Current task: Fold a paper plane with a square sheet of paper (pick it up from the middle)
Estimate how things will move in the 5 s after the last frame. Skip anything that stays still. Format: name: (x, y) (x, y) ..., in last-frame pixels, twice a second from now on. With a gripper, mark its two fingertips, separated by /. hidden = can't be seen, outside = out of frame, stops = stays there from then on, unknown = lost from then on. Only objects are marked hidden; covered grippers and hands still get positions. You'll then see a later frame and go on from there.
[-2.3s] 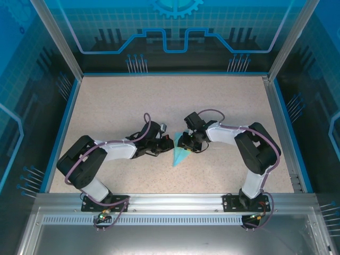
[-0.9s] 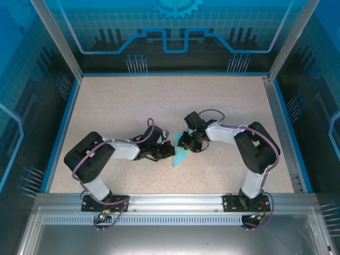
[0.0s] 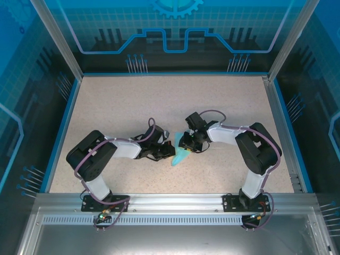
robot's left gripper: (175, 154)/(175, 154) (175, 154)/(175, 154) (175, 154)/(175, 154) (175, 155)/(175, 155) (175, 155)/(175, 155) (177, 147)/(177, 147) (176, 150)/(176, 150) (176, 153)/(176, 153) stops
robot's right gripper: (181, 148)/(186, 150) (182, 143)/(186, 145) (178, 150)/(180, 150) (180, 150)/(182, 150) (180, 149)/(181, 149) (180, 149)/(181, 149) (180, 149)/(181, 149) (180, 149)/(181, 149) (185, 144)/(186, 145) (181, 139)/(182, 139) (181, 144)/(182, 144)

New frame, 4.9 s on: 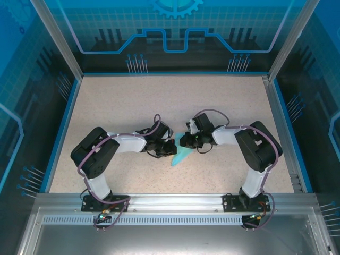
robot's left gripper: (175, 154)/(175, 154) (175, 154)/(175, 154) (175, 154)/(175, 154) (175, 154)/(175, 154) (175, 154)/(175, 154) (175, 154)/(175, 154) (175, 154)/(175, 154) (172, 159)/(175, 158) (172, 162)/(175, 161) (173, 163)/(175, 162) (173, 165)/(175, 165)
robot's right gripper: (180, 144)/(182, 145) (191, 129)/(192, 130) (180, 130)/(181, 130) (182, 139)/(182, 140) (188, 127)/(188, 127) (182, 148)/(182, 149) (180, 149)/(180, 149) stops

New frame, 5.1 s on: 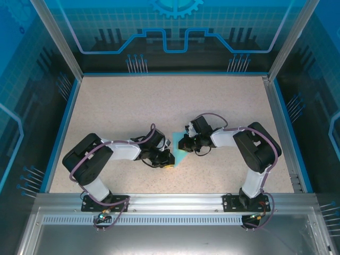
robot's left gripper: (173, 165)/(174, 165) (174, 157)/(177, 156) (175, 159)/(176, 159) (174, 161)/(176, 161) (175, 163)/(176, 163) (175, 165)/(175, 165) (172, 169)/(172, 169) (171, 164)/(171, 164) (172, 160)/(172, 160) (170, 162)/(170, 162) (170, 162)/(170, 162)
robot's right gripper: (179, 149)/(179, 149) (178, 149)/(179, 149) (178, 149)/(179, 149) (178, 149)/(179, 149) (178, 149)/(178, 149) (178, 149)/(178, 149) (178, 149)/(178, 149) (179, 149)/(179, 149) (180, 149)/(180, 149) (181, 150)/(181, 150) (176, 155)/(177, 155)

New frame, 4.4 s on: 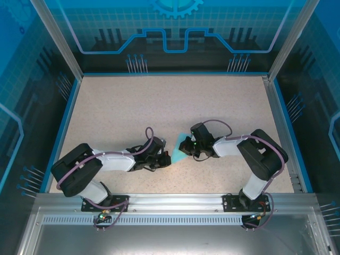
robot's left gripper: (170, 162)/(170, 162) (170, 162)/(170, 162) (170, 162)/(170, 162) (169, 162)/(169, 162) (170, 163)/(170, 163) (170, 163)/(170, 163) (170, 163)/(170, 163) (171, 163)/(171, 163) (170, 164)/(170, 164) (163, 150)/(173, 148) (151, 151)/(167, 146)
robot's right gripper: (180, 149)/(181, 149) (179, 153)/(179, 153) (173, 158)/(174, 158) (174, 158)/(174, 158) (183, 148)/(183, 148) (175, 155)/(176, 155) (175, 156)/(175, 156) (190, 141)/(190, 142) (197, 132)/(201, 134) (189, 144)/(199, 148) (180, 149)/(189, 153)

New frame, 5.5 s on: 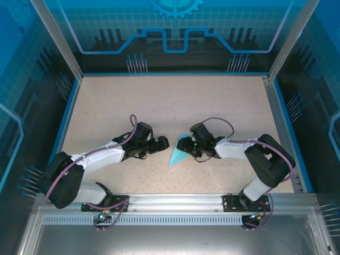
light blue folded paper: (182, 148) (180, 147) (179, 146) (180, 135) (179, 130) (176, 130) (172, 129) (155, 126) (149, 135) (152, 141) (152, 141)
robot's left gripper: (151, 150)/(166, 145) (153, 150)/(168, 144) (156, 149)/(169, 141) (163, 145)/(173, 137) (172, 140)/(176, 134) (174, 137)/(175, 135) (167, 136)/(168, 136) (147, 133)/(148, 133) (145, 141)/(150, 143) (141, 135)/(156, 132) (122, 145)/(136, 136)
robot's right gripper: (179, 147)/(186, 150) (176, 144)/(181, 147) (178, 145)/(178, 145) (180, 130)/(180, 130) (178, 128)/(178, 128) (177, 130)/(177, 130) (183, 128)/(189, 132) (195, 135)/(208, 139) (199, 136)/(214, 141) (186, 144)/(199, 146) (149, 146)/(156, 147)

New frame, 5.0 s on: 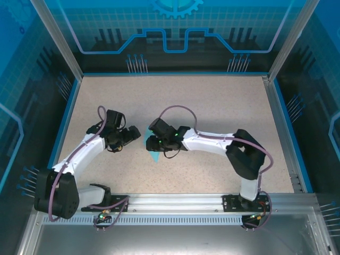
light blue folded paper: (152, 141) (152, 141) (164, 143) (166, 143) (168, 143) stops
robot's left gripper: (122, 145)/(137, 136) (121, 146)/(135, 136) (124, 145)/(138, 136) (132, 147)/(146, 138) (143, 148)/(154, 139) (152, 152)/(162, 144) (157, 155)/(166, 148) (160, 153)/(167, 147) (163, 152)/(169, 148) (165, 149)/(169, 146) (166, 146)/(166, 146)
robot's right gripper: (149, 146)/(156, 146) (150, 152)/(156, 151) (166, 155)/(171, 153) (169, 147)/(176, 146) (169, 147)/(176, 148) (173, 147)/(179, 148) (173, 147)/(179, 148) stops

